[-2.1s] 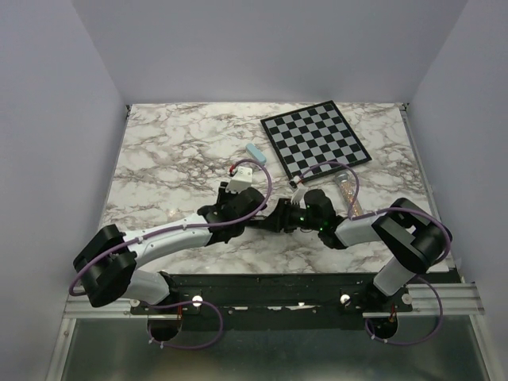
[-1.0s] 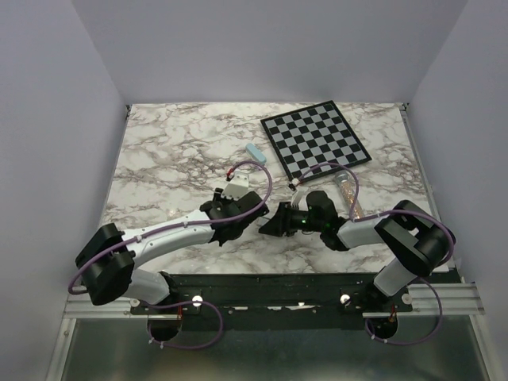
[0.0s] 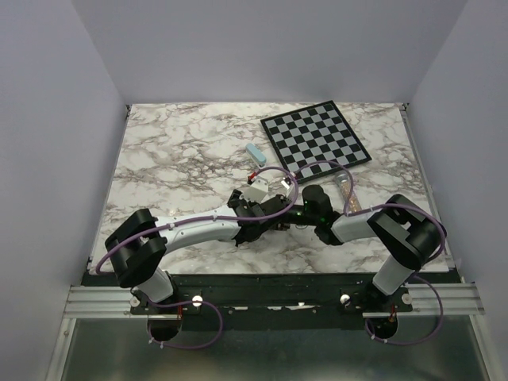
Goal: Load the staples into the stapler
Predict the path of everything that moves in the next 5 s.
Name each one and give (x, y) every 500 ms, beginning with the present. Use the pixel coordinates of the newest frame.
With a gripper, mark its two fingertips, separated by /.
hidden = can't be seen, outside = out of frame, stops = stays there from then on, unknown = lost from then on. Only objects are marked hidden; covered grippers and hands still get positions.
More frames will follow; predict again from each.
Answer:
black stapler: (267, 225) (265, 226) (264, 226) (264, 226) (264, 227) (264, 227) (264, 227) (263, 227) hidden (233, 237) (233, 237)
robot's left gripper: (224, 210)/(232, 213) (222, 211)/(231, 214) (227, 211)/(238, 217) (240, 211)/(257, 221) (242, 207)/(265, 222) (237, 204)/(251, 230) (237, 211)/(242, 234) (241, 223)/(242, 230) (238, 228)/(239, 236) (242, 232)/(242, 240) (242, 208)/(248, 235)
robot's right gripper: (253, 224)/(256, 225) (254, 225)/(254, 225) (254, 227)/(254, 227) (257, 230)/(257, 230) (257, 230)/(257, 230) (256, 230)/(257, 230) (256, 229)/(257, 229) (256, 230)/(257, 230) (258, 222)/(267, 223) (287, 207)/(306, 208) (286, 214)/(306, 206)

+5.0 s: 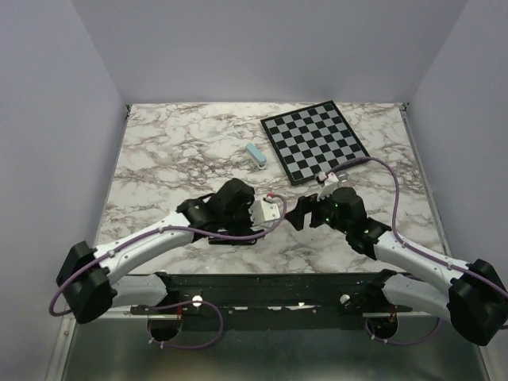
black stapler: (233, 237) (233, 237) (233, 237) (230, 235) (226, 233) (227, 196) (228, 167) stops
light blue stapler: (256, 156) (256, 156) (256, 156) (256, 156) (256, 156) hidden hidden (256, 156) (256, 156) (261, 159) (264, 176)
robot's left gripper: (242, 206)/(248, 233) (176, 153)/(208, 160) (144, 164)/(177, 157) (144, 164)/(176, 156) (151, 165)/(183, 159) (145, 165)/(178, 157) (142, 165)/(174, 157) (143, 165)/(175, 156) (145, 164)/(177, 156) (147, 163)/(179, 157) (159, 159)/(191, 158)
robot's right gripper: (286, 215)/(305, 206) (249, 232)/(258, 210) (245, 238)/(248, 226) (245, 237)/(246, 232) (242, 236)/(244, 231) (243, 201)/(247, 198) (228, 172)/(244, 162) (256, 146)/(277, 136) (251, 163)/(266, 153) (266, 167)/(271, 163) (265, 193)/(269, 188)

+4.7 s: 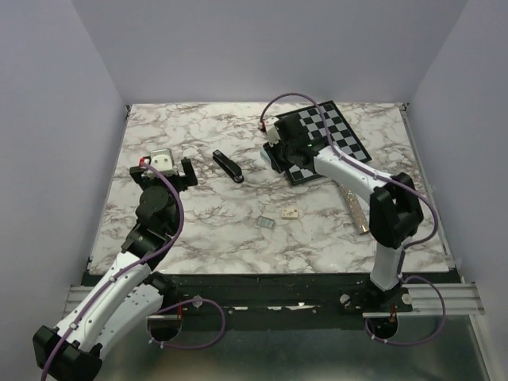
light blue stapler: (269, 159) (261, 187) (253, 216) (248, 238) (252, 239) hidden hidden hidden hidden (270, 219) hidden
robot's left gripper: (152, 161)/(184, 157) (163, 158)/(195, 160) (184, 156)/(214, 168) (207, 172)/(227, 196) (249, 214)/(253, 243) (263, 225)/(261, 248) (264, 239)/(262, 252) (265, 241)/(264, 250) (265, 224)/(268, 233) (269, 213)/(275, 220) (273, 212)/(278, 220)
robot's right gripper: (273, 167)/(278, 163) (262, 223)/(265, 217) (254, 246)/(258, 234) (268, 222)/(286, 205) (296, 204)/(320, 200) (301, 202)/(324, 200) (300, 203)/(324, 202) (296, 206)/(319, 203) (283, 210)/(299, 203) (277, 219)/(286, 215) (279, 217)/(286, 215)

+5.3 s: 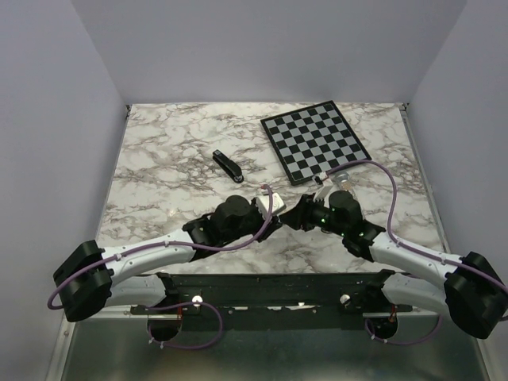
light blue stapler: hidden hidden (279, 214) (279, 211) (279, 205) (279, 201) (278, 200) (276, 206) (277, 224) (276, 233) (275, 234)
robot's left gripper: (277, 217)/(282, 224) (278, 214)/(283, 222) (277, 211)/(283, 219) (276, 204)/(282, 212) (249, 202)/(257, 206) (250, 200)/(255, 201) (248, 202)/(250, 202) (246, 198)/(248, 198) (252, 208)/(252, 208) (251, 225)/(252, 225) (237, 210)/(252, 213)
robot's right gripper: (280, 215)/(286, 214) (278, 215)/(284, 215) (279, 215)/(281, 214) (290, 206)/(290, 206) (305, 198)/(305, 198) (308, 198)/(308, 198) (308, 199)/(308, 199) (305, 208)/(305, 208) (303, 223)/(303, 223) (297, 239)/(297, 239) (296, 240)/(299, 242)

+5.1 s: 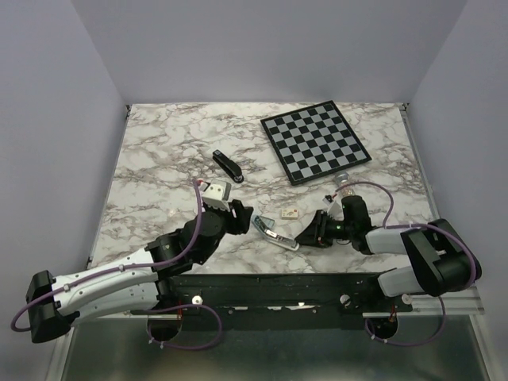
light blue stapler: (275, 234) (277, 237) (277, 237) (277, 237) (274, 237) (259, 236) (241, 222) stops
robot's left gripper: (234, 203)/(252, 207) (214, 176)/(237, 180) (187, 146)/(217, 148) (174, 153)/(204, 154) (171, 151)/(201, 152) stops
robot's right gripper: (296, 239)/(300, 242) (301, 233)/(313, 235) (284, 227)/(298, 219) (274, 240)/(282, 231) (274, 240)/(277, 236) (256, 234)/(257, 232) (239, 220)/(240, 219) (237, 223)/(242, 216) (244, 210)/(255, 201) (252, 219)/(265, 209) (255, 220)/(267, 210)

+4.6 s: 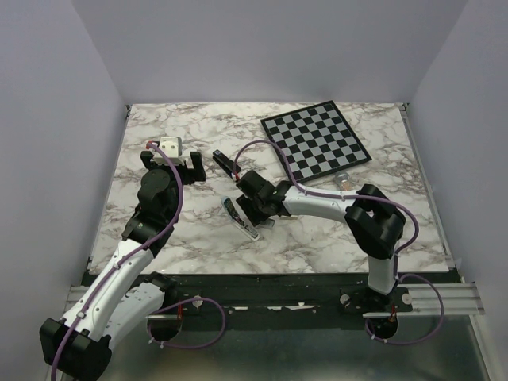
robot's right gripper: (253, 220)/(265, 210) (257, 220)/(269, 211) (263, 219)/(274, 210) (269, 221)/(278, 217) (270, 222)/(277, 219) (267, 222)/(273, 218) (265, 222)/(270, 218) (265, 224)/(268, 219) (264, 224)/(268, 219) (265, 222)/(267, 219) (265, 217)/(267, 215)

